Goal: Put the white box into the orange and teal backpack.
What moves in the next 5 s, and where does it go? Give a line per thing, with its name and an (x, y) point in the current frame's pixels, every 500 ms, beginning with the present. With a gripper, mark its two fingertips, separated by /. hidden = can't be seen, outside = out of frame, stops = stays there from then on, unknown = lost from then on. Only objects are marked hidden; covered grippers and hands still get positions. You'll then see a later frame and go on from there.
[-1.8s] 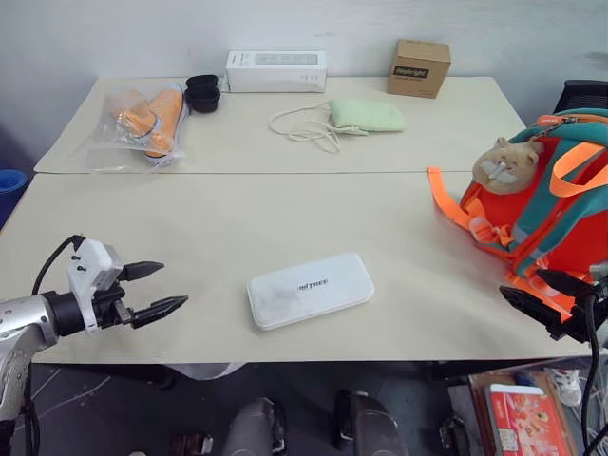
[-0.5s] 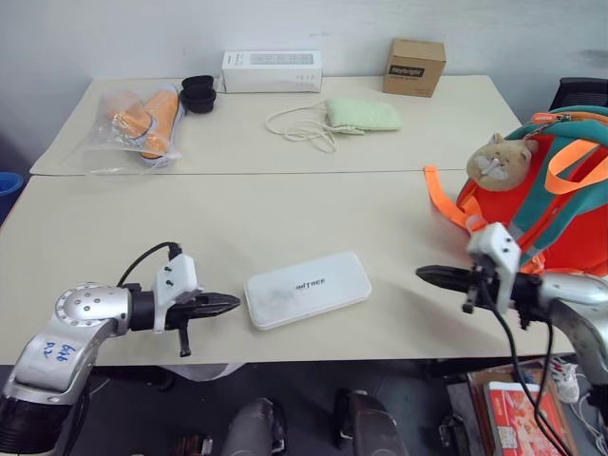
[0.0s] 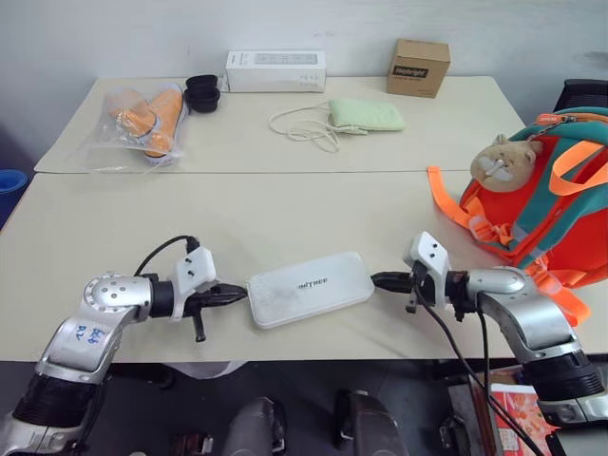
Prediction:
white flat box: (310, 291) (310, 283) (314, 280) (317, 277) (322, 265) (328, 250) (324, 223) (318, 211) (308, 203) (307, 201) (308, 195)
orange and teal backpack: (551, 199) (551, 199) (551, 199) (551, 199) (551, 199) (551, 199) (551, 199) (542, 188) (537, 182) (537, 181) (535, 173)
beige plush keychain: (503, 166) (503, 166) (503, 166) (503, 166) (503, 166) (503, 166) (503, 166) (488, 146) (479, 138) (480, 137) (481, 128)
left gripper: (249, 294)/(247, 290) (245, 289)/(241, 278) (246, 281)/(243, 281) (287, 272)/(281, 278) (299, 258)/(293, 266) (301, 244)/(296, 252) (291, 224)/(287, 232) (288, 214)/(283, 222) (280, 208)/(276, 215) (280, 205)/(275, 213) (281, 199)/(277, 207)
right gripper: (371, 279)/(372, 276) (373, 293)/(374, 289) (375, 289)/(377, 286) (377, 286)/(378, 283) (394, 286)/(398, 280) (416, 285)/(422, 277) (546, 246)/(579, 241) (497, 210)/(529, 206) (468, 218)/(503, 209) (452, 213)/(488, 204) (451, 182)/(482, 178)

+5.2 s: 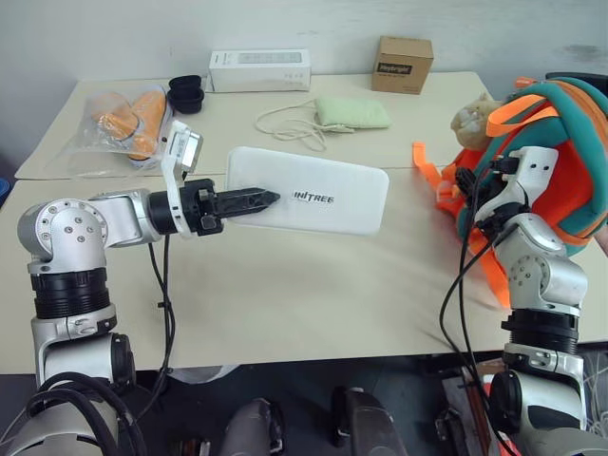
white flat box: (307, 191) (268, 155) (267, 124) (332, 150) (385, 179) (411, 189) (383, 148) (386, 198) (454, 224) hidden hidden
orange and teal backpack: (534, 169) (518, 179) (461, 211) (475, 219) (490, 226) (500, 233) (502, 238) (499, 237) (494, 237) (481, 231) (485, 231)
beige plush keychain: (481, 123) (445, 140) (385, 214) (396, 216) (407, 218) (413, 220) (419, 225) (405, 222) (404, 235) (382, 218) (381, 187)
left gripper: (280, 196)/(276, 203) (246, 162)/(242, 169) (243, 134)/(239, 142) (306, 160)/(303, 160) (359, 187)/(358, 177) (382, 196)/(381, 183) (338, 160)/(335, 159) (354, 205)/(354, 193) (423, 230)/(423, 217) (388, 238)/(389, 185) (375, 219)/(367, 169)
right gripper: (457, 170)/(486, 167) (425, 185)/(443, 183) (440, 270)/(438, 261) (432, 274)/(431, 266) (423, 277)/(424, 270) (421, 282)/(423, 275) (444, 297)/(443, 290) (439, 299)/(438, 291) (425, 292)/(425, 283) (418, 287)/(418, 279) (415, 283)/(415, 276)

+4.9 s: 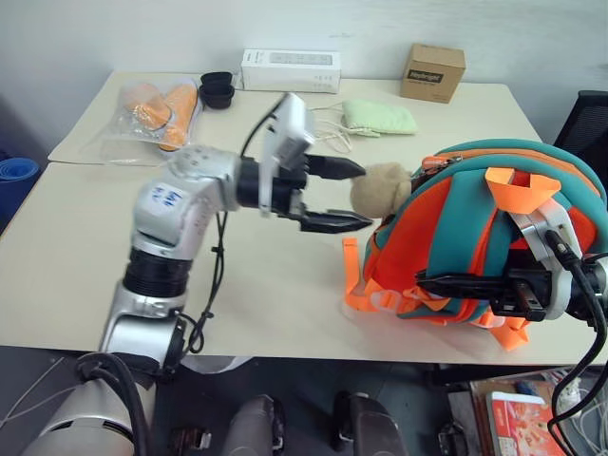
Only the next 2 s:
beige plush keychain: (381, 190) (382, 177) (388, 195) (388, 188) (379, 189)
left gripper: (373, 222)/(367, 172) (381, 205)/(368, 156) (379, 226)/(375, 178) (390, 200)/(383, 164) (373, 187)/(370, 174)

